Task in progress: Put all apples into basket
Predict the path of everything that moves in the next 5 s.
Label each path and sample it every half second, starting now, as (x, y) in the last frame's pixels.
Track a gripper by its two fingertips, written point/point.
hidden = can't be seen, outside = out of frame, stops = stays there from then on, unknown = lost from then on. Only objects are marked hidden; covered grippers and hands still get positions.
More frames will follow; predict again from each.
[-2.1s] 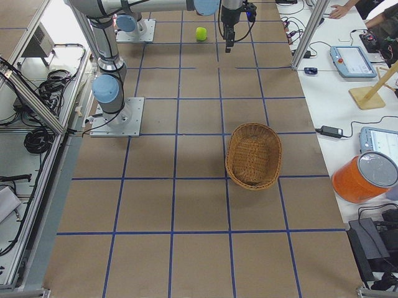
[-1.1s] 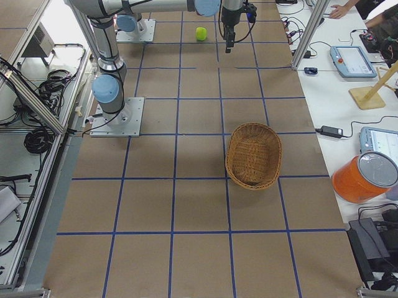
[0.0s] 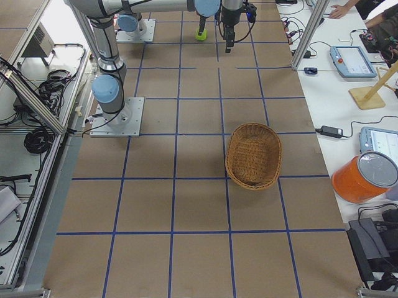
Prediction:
green apple: (201, 34) (202, 34) (205, 37) (212, 47) (220, 56) (219, 60) (219, 61) (219, 61) (220, 62) (227, 67) (233, 71)
robot's left gripper: (200, 27)/(200, 35) (200, 32)/(199, 40) (205, 32)/(205, 39) (218, 37)/(221, 43) (220, 56)/(224, 61) (218, 57)/(222, 63) (222, 29)/(228, 35) outside/(215, 8) outside outside/(202, 6) (202, 7)/(199, 13)
robot's right gripper: (225, 40)/(228, 52) (225, 40)/(228, 52) (226, 40)/(228, 53) (225, 42)/(227, 54) (226, 43)/(228, 55) (224, 44)/(226, 57) (223, 43)/(225, 56) (229, 41)/(230, 53) (225, 48)/(225, 59) (220, 58)/(220, 68) (224, 57)/(225, 66)

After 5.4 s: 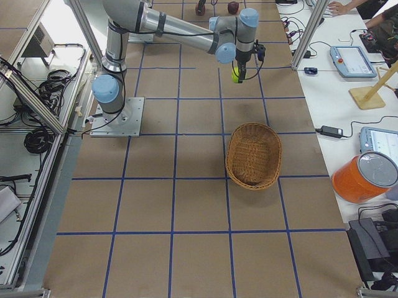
green apple: (238, 75) (242, 105) (247, 135) (251, 165) (254, 170) stops
red-yellow apple: (201, 9) (209, 19) (217, 29) (225, 39) hidden hidden (217, 61) (217, 61) (221, 62) (229, 63) (236, 64)
robot's left gripper: (202, 9)/(199, 15) (207, 7)/(206, 12) (217, 11)/(219, 17) (223, 35)/(229, 40) (218, 60)/(222, 65) (217, 47)/(223, 54) (225, 18)/(229, 24) outside/(235, 7) outside/(237, 3) (235, 3)/(234, 9) (234, 6)/(233, 13)
robot's right gripper: (239, 73)/(240, 83) (251, 128)/(255, 141) (254, 154)/(259, 169) (257, 147)/(264, 162) (255, 107)/(261, 121) (249, 82)/(253, 96) (238, 61)/(240, 74) (228, 54)/(227, 65) (223, 54)/(222, 65) (219, 58)/(219, 67) (233, 58)/(234, 66)

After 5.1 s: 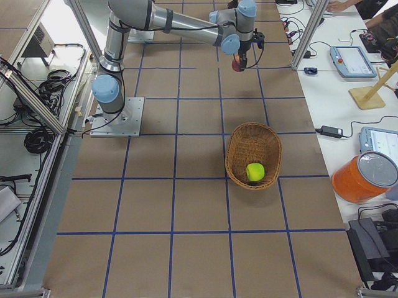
red-yellow apple: (238, 64) (247, 105) (255, 144) (259, 148) (262, 152) stops
dark red apple: (233, 7) (232, 14) (230, 21) (224, 40) (219, 59) (216, 63) (216, 63) (217, 63) (219, 67) (228, 82) (237, 96)
robot's left gripper: (234, 6)/(233, 12) (231, 6)/(231, 11) (229, 22)/(232, 27) (221, 54)/(225, 60) (215, 55)/(220, 62) (210, 27)/(214, 35) outside/(202, 7) outside/(206, 0) outside stops
robot's right gripper: (240, 61)/(241, 70) (257, 101)/(260, 113) (256, 140)/(260, 153) (257, 143)/(262, 160) (262, 114)/(266, 129) (250, 79)/(251, 93) (231, 55)/(231, 66) (217, 53)/(215, 64) (216, 58)/(216, 69) (219, 63)/(219, 71) (237, 75)/(238, 84)

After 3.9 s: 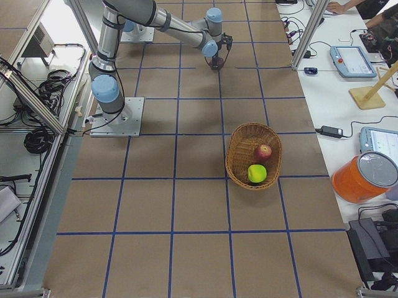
dark red apple: (217, 63) (226, 78) (235, 92) (244, 110) (254, 133) (260, 136) (265, 138) stops
robot's right gripper: (216, 57)/(215, 67) (219, 63)/(218, 72) (231, 67)/(231, 76) (247, 111)/(250, 123) (256, 129)/(260, 141) (260, 122)/(264, 136) (246, 70)/(248, 84) (222, 35)/(222, 46) (224, 40)/(224, 50) (226, 43)/(225, 55) (226, 42)/(225, 54)

